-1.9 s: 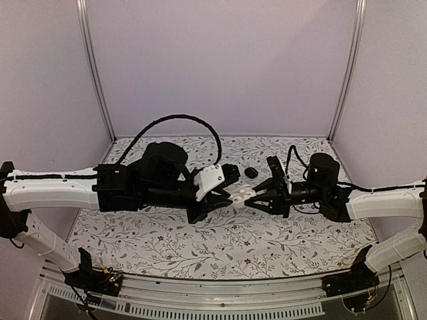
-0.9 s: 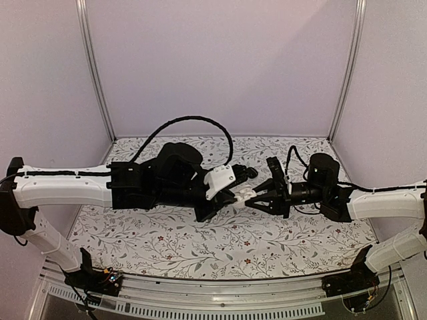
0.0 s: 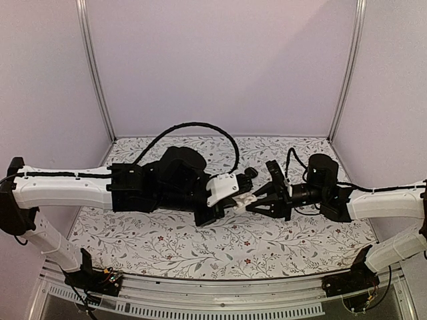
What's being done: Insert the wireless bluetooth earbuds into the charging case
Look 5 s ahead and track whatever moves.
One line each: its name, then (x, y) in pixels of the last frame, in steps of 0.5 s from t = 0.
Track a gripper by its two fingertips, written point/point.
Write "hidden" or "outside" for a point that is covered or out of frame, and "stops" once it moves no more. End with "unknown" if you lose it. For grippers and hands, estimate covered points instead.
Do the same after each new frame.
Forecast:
white charging case: (244, 203) (243, 204) (242, 202) (241, 203) (240, 206) (239, 209) (238, 212) (236, 201) (235, 197) stops
robot's left gripper: (235, 206)/(235, 206) (234, 209)/(235, 209) (232, 199)/(234, 208) (217, 177)/(220, 186) (230, 194)/(232, 200) (235, 199)/(237, 205) (236, 198)/(237, 203) (219, 173)/(225, 189) (231, 187)/(236, 198) (231, 186)/(235, 195) (232, 186)/(235, 192)
robot's right gripper: (246, 207)/(245, 200) (245, 209)/(244, 203) (245, 207)/(244, 200) (245, 208)/(244, 201) (247, 209)/(245, 202) (245, 213)/(243, 206) (242, 214)/(240, 209) (240, 204)/(240, 199) (237, 200)/(237, 195) stops

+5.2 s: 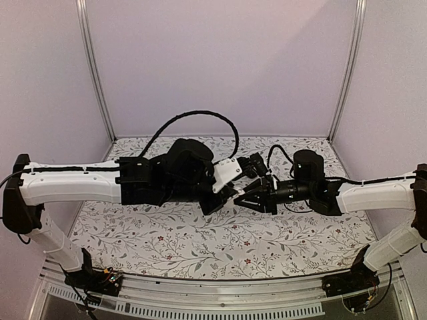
white charging case: (232, 198) (233, 199) (233, 197) (234, 195) (236, 199) (236, 204) (236, 206) (252, 190) (268, 185) (285, 182) (282, 187)
robot's left gripper: (232, 187)/(234, 192) (234, 189)/(235, 193) (231, 185)/(233, 191) (217, 172)/(220, 178) (228, 189)/(230, 194) (231, 193)/(233, 198) (233, 191)/(236, 198) (200, 162)/(214, 178) (180, 152)/(205, 165) (175, 154)/(200, 161) (185, 170)/(207, 180)
robot's right gripper: (235, 202)/(235, 197) (235, 204)/(235, 199) (235, 199)/(235, 195) (239, 202)/(238, 196) (241, 203)/(239, 197) (239, 206)/(238, 200) (238, 207)/(237, 203) (249, 192)/(250, 189) (283, 183)/(285, 184) (286, 180)/(289, 182) (283, 180)/(292, 184)

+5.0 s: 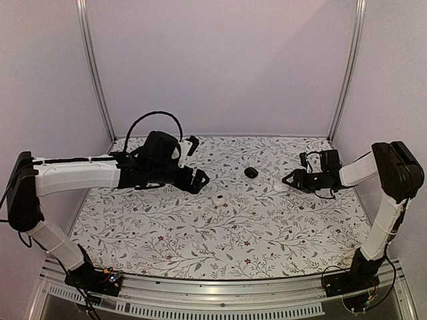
pale pink round charging case: (218, 200) (218, 200) (218, 200) (218, 200) (229, 197) (245, 192) (252, 190) (252, 190) (252, 190) (249, 190) (248, 212)
robot's left gripper: (185, 170)/(207, 180) (198, 182)/(216, 194) (202, 184)/(215, 198) (208, 197)/(216, 207) (214, 197)/(219, 206) (217, 194)/(223, 206) (232, 189)/(239, 202) (244, 189)/(253, 204) (252, 186)/(259, 199) (248, 189)/(254, 199) (245, 213)/(246, 226)
robot's right gripper: (283, 180)/(292, 184) (288, 161)/(303, 164) (295, 140)/(308, 141) (293, 143)/(302, 143) (291, 150)/(298, 150) (291, 158)/(296, 159) (290, 163)/(295, 165) (290, 163)/(295, 165) (290, 164)/(295, 166) (290, 164)/(295, 166) (289, 169)/(295, 171)

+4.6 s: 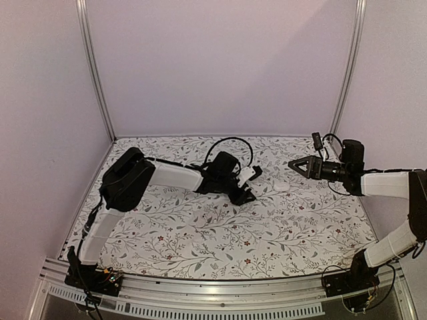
pale pink round charging case: (248, 190) (248, 215) (248, 225) (248, 226) (248, 227) (240, 226) (238, 231) hidden hidden hidden hidden
robot's left gripper: (247, 189)/(253, 200) (247, 216)/(248, 229) (242, 214)/(245, 235) (244, 218)/(251, 239) (245, 220)/(250, 235) (239, 220)/(243, 233) (239, 218)/(239, 235) (242, 230)/(238, 249) (245, 237)/(239, 255) (246, 238)/(240, 257) (245, 230)/(239, 255)
robot's right gripper: (290, 164)/(295, 166) (289, 171)/(295, 173) (291, 176)/(295, 178) (291, 176)/(296, 178) (291, 177)/(295, 179) (289, 182)/(292, 185) (272, 211)/(270, 211) (260, 233)/(255, 232) (247, 245)/(244, 245) (244, 250)/(242, 249) (243, 248)/(241, 248)

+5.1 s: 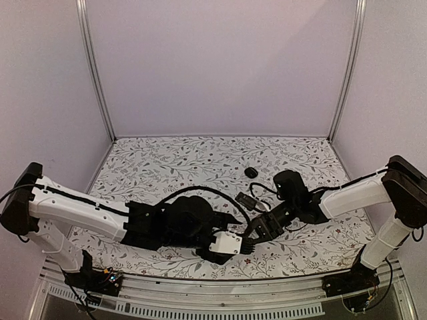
pale pink round charging case: hidden (234, 217) (230, 204) hidden hidden hidden hidden hidden hidden hidden (246, 198)
robot's left gripper: (239, 222)/(235, 251) (224, 195)/(233, 231) (220, 187)/(235, 213) (226, 182)/(238, 202) (227, 186)/(236, 201) (228, 188)/(236, 204) (227, 188)/(235, 204) (228, 191)/(235, 206) (220, 181)/(235, 216) (193, 164)/(214, 195) (224, 172)/(237, 203)
robot's right gripper: (241, 245)/(239, 244) (236, 219)/(234, 216) (231, 198)/(231, 197) (231, 196)/(231, 195) (231, 197)/(232, 196) (231, 199)/(232, 198) (231, 202)/(231, 200) (232, 204)/(232, 203) (232, 204)/(232, 202) (241, 202)/(241, 199) (248, 204)/(247, 200)

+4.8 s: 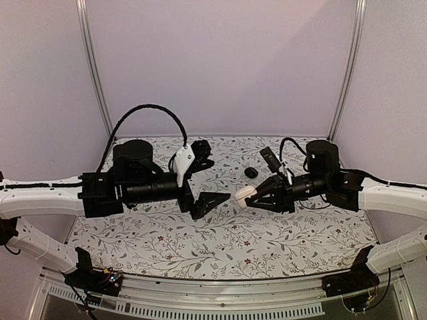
pale pink round charging case: (246, 197) (246, 200) (246, 203) (246, 204) (246, 203) (244, 203) (243, 205) (243, 205) (242, 205) (241, 209) (242, 210)
robot's left gripper: (213, 164)/(229, 196) (227, 174)/(242, 202) (222, 165)/(239, 190) (228, 174)/(240, 201) (233, 180)/(244, 204) (226, 171)/(238, 193) (228, 177)/(237, 201) (234, 184)/(243, 205) (232, 183)/(240, 202) (221, 172)/(231, 189) (228, 188)/(235, 213)
robot's right gripper: (248, 202)/(247, 198) (249, 206)/(248, 202) (248, 211)/(247, 206) (248, 212)/(247, 207) (247, 211)/(246, 206) (246, 213)/(245, 208) (244, 213)/(243, 208) (244, 213)/(243, 207) (243, 212)/(243, 206) (243, 217)/(242, 211) (243, 218)/(242, 212)

